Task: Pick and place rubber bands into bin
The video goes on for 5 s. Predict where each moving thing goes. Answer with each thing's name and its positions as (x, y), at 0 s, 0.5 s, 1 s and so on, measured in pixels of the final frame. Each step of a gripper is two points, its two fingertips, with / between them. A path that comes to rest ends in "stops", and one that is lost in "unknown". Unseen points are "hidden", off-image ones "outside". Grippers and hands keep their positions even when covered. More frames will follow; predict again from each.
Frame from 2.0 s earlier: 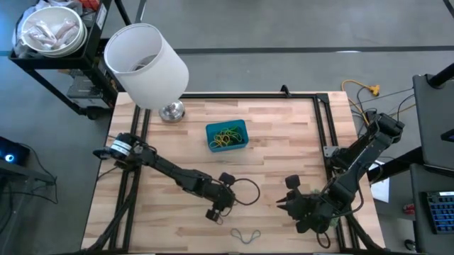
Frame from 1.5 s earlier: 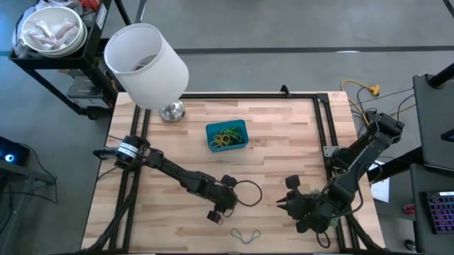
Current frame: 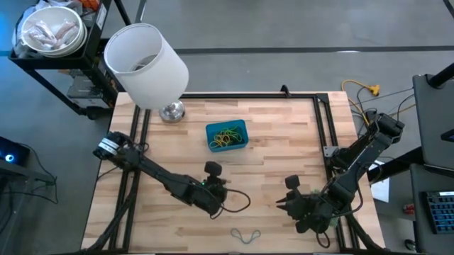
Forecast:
tan rubber band: (228, 183) (233, 174) (230, 145) (228, 132) hidden hidden hidden (221, 140) stops
robot's left gripper: (225, 180)/(225, 180) (231, 169)/(231, 169) (227, 140)/(227, 140) (227, 125)/(227, 125) (224, 125)/(224, 125) (223, 125)/(223, 125) (224, 124)/(224, 128) (222, 157)/(222, 162) (212, 168)/(212, 173) (208, 169)/(208, 174) (208, 169)/(208, 174)
robot's right gripper: (277, 205)/(276, 203) (277, 205)/(276, 203) (277, 205)/(276, 203) (277, 205)/(276, 203) (277, 205)/(276, 202) (277, 205)/(276, 202) (276, 204)/(276, 201) (267, 212)/(266, 210) (258, 232)/(256, 230) (252, 238)/(250, 235) (254, 237)/(251, 231)

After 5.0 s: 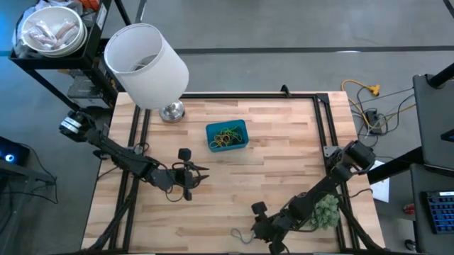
blue-gray rubber band: (245, 236) (245, 236) (245, 235) (244, 233) (244, 228) (244, 223) (241, 196) (228, 167) (227, 147) (226, 130) (228, 135)
robot's right gripper: (254, 237)/(251, 231) (254, 233)/(252, 228) (256, 230)/(255, 226) (259, 231)/(259, 231) (259, 223)/(259, 223) (253, 210)/(253, 210) (247, 191)/(247, 191) (236, 165)/(236, 165) (233, 136)/(233, 136) (229, 124)/(229, 124) (231, 121)/(231, 121)

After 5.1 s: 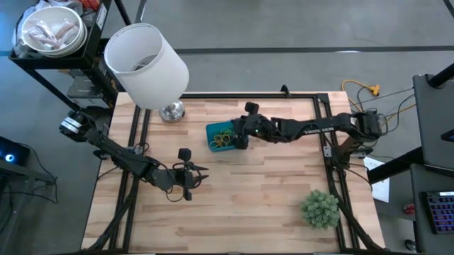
robot's left gripper: (208, 169)/(208, 174) (208, 169)/(209, 174) (218, 173)/(217, 179) (212, 144)/(212, 150) (186, 142)/(187, 147) (181, 144)/(182, 149) stops
robot's right gripper: (232, 121)/(232, 121) (230, 127)/(231, 122) (246, 140)/(246, 133) (271, 153)/(270, 146) (284, 150)/(284, 144) (286, 156)/(285, 150) (294, 155)/(293, 149) (302, 156)/(301, 151) (304, 156)/(303, 151) (296, 156)/(295, 151) (290, 154)/(289, 149)

